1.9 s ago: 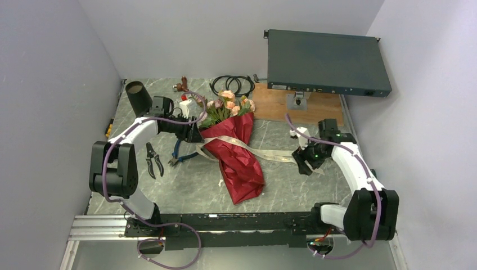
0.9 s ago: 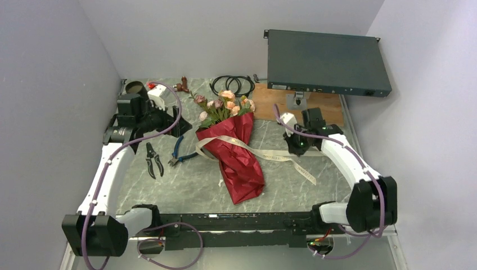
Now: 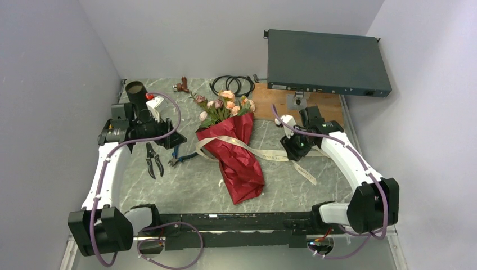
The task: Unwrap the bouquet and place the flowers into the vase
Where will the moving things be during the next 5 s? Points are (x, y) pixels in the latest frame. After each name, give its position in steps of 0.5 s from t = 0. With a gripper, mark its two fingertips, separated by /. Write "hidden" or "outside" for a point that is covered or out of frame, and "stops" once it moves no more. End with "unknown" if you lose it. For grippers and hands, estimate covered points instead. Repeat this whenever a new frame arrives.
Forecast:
cream ribbon: (255, 153) (255, 153) (252, 146) (245, 136) (237, 131) (238, 133) (240, 133) (238, 134) (224, 131) (213, 124) (208, 120)
robot's left gripper: (177, 132)/(187, 139) (178, 132)/(188, 139) (177, 134)/(187, 142) (194, 132)/(201, 144) (196, 134)/(201, 141) (201, 133)/(207, 142) (206, 136)/(206, 136) (202, 114)/(202, 114) (205, 92)/(205, 92) (196, 66)/(196, 66) (187, 54)/(187, 54)
robot's right gripper: (289, 159)/(294, 154) (291, 166)/(293, 164) (273, 130)/(273, 130) (240, 81)/(240, 81) (221, 65)/(221, 65) (226, 75)/(226, 75) (227, 73)/(227, 73) (230, 105)/(230, 105) (219, 116)/(219, 116) (209, 136)/(210, 125) (205, 136)/(205, 136)

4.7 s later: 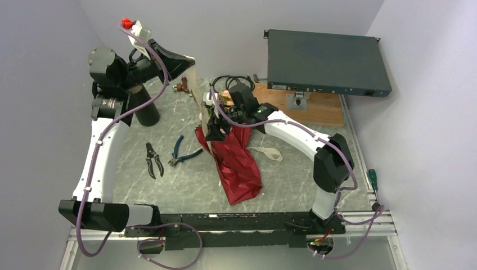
cream ribbon: (210, 121) (207, 120) (203, 118) (199, 118) (199, 117) (199, 114) (199, 108) (194, 100) (167, 100) (137, 107) (112, 130)
robot's left gripper: (194, 60)/(194, 60) (183, 65)/(183, 65) (180, 106)/(180, 106) (185, 119)/(189, 123) (190, 111)/(198, 124) (174, 112)/(184, 127) (193, 115)/(200, 131) (209, 113)/(213, 120) (179, 92)/(179, 92) (129, 78)/(129, 78) (106, 99)/(106, 99)
robot's right gripper: (205, 139)/(206, 129) (204, 132)/(204, 132) (195, 97)/(195, 97) (191, 76)/(191, 76) (188, 70)/(188, 70) (188, 69)/(188, 69) (188, 64)/(188, 64) (188, 54)/(188, 54) (201, 68)/(205, 60) (204, 126)/(210, 107) (209, 127)/(214, 106)

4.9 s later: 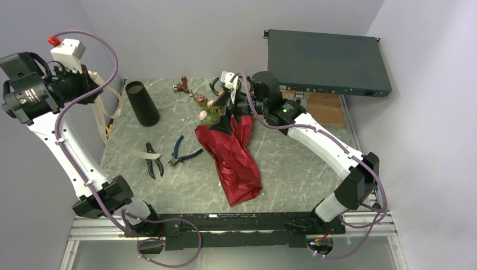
cream ribbon: (110, 122) (123, 147) (138, 166) stops
red and maroon wrapping paper: (233, 157) (233, 157) (233, 157) (233, 157) (233, 158) (235, 159) (238, 160) (241, 161) (245, 161) (246, 157) (248, 152)
robot's left gripper: (103, 89)/(103, 89) (128, 147)/(128, 147) (126, 154)/(143, 155) (136, 133)/(152, 135) (139, 129)/(156, 130) (152, 126)/(167, 132) (169, 126)/(181, 136) (189, 131)/(197, 142) (198, 143)/(205, 149) (200, 133)/(202, 134) (199, 128)/(208, 132)
robot's right gripper: (209, 127)/(214, 106) (213, 134)/(219, 113) (224, 141)/(230, 122) (213, 134)/(220, 117) (207, 136)/(210, 130) (227, 125)/(227, 125) (262, 126)/(262, 126) (278, 127)/(278, 127) (287, 136)/(287, 136) (300, 134)/(300, 134) (302, 139)/(308, 126)

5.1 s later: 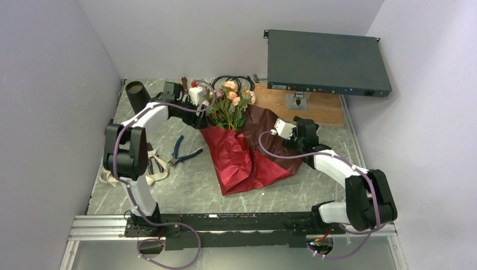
red and maroon wrapping paper: (248, 151) (249, 151) (249, 151) (248, 151) (242, 153) (237, 154) (238, 148) (237, 146) (235, 148) stops
robot's left gripper: (199, 121)/(209, 127) (224, 113)/(228, 128) (242, 139)/(242, 143) (230, 140)/(230, 140) (189, 154)/(189, 154) (172, 177)/(172, 177) (170, 167)/(170, 167) (171, 147)/(174, 160) (188, 125)/(197, 137) (221, 142)/(228, 144) (231, 151)/(232, 152)
robot's right gripper: (301, 140)/(309, 124) (291, 142)/(300, 125) (287, 156)/(292, 144) (288, 162)/(292, 151) (288, 160)/(292, 149) (288, 158)/(293, 148) (287, 150)/(292, 140) (288, 152)/(294, 139) (286, 155)/(293, 140) (284, 152)/(293, 137) (287, 151)/(297, 137)

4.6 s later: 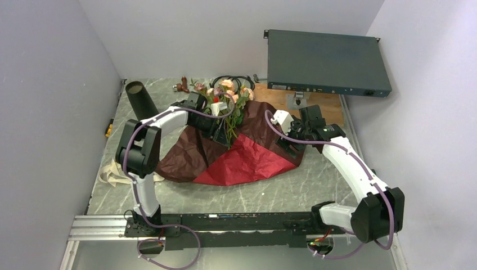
red and maroon wrapping paper: (235, 148) (235, 149) (235, 150) (236, 151) (237, 151) (239, 160) (239, 164) stops
robot's left gripper: (222, 143)/(228, 145) (232, 152)/(232, 152) (241, 158)/(241, 158) (242, 183)/(242, 183) (241, 182)/(236, 192) (215, 163)/(214, 173) (222, 181)/(217, 195) (209, 188)/(204, 201) (191, 185)/(189, 199) (190, 164)/(190, 177) (179, 164)/(182, 176)
robot's right gripper: (285, 152)/(294, 138) (287, 151)/(297, 137) (287, 148)/(297, 133) (281, 142)/(289, 128) (266, 169)/(269, 154) (273, 191)/(273, 173) (274, 192)/(274, 173) (278, 197)/(276, 178) (283, 198)/(281, 180) (282, 173)/(284, 156) (293, 176)/(296, 161)

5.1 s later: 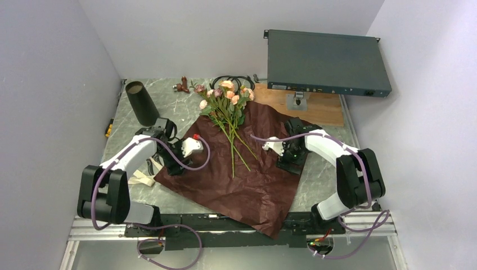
dusty pink flower stem: (221, 114) (221, 114) (221, 114) (220, 114) (219, 114) (216, 89) (210, 70) (201, 66) (191, 70) (170, 59) (122, 31)
robot's left gripper: (178, 162)/(182, 175) (174, 116)/(192, 126) (172, 111)/(192, 116) (170, 110)/(190, 115) (170, 107)/(190, 111) (172, 91)/(190, 94) (173, 84)/(180, 82) (189, 82)/(192, 82) (195, 82)/(195, 82) (177, 68)/(177, 68) (126, 37)/(126, 37)
robot's right gripper: (292, 175)/(295, 160) (257, 145)/(263, 133) (243, 139)/(247, 133) (239, 140)/(242, 135) (241, 141)/(241, 141) (236, 126)/(236, 126) (230, 108)/(230, 108) (219, 119)/(219, 119) (217, 122)/(217, 122) (211, 129)/(224, 110) (218, 116)/(236, 100)

